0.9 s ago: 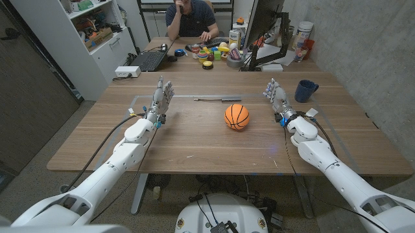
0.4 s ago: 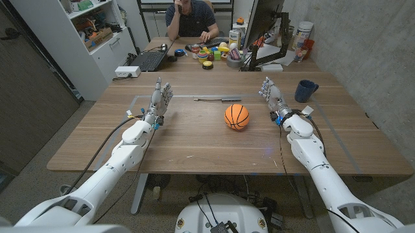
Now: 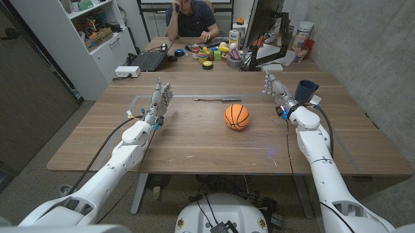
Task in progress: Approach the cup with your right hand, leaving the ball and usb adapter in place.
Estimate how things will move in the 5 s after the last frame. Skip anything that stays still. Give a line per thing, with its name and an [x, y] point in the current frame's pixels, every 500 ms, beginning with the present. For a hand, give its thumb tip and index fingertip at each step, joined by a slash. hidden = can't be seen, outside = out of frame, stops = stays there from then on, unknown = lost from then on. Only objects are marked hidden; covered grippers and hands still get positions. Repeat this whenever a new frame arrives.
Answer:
right robot hand: [267, 71]/[266, 75] [267, 62]/[272, 65] [264, 61]/[274, 55] [264, 60]/[275, 45] [268, 60]/[279, 40] [277, 60]/[289, 39] [286, 62]/[299, 42] [292, 66]/[306, 50] [292, 73]/[308, 59] [290, 78]/[305, 66] [289, 83]/[304, 71]

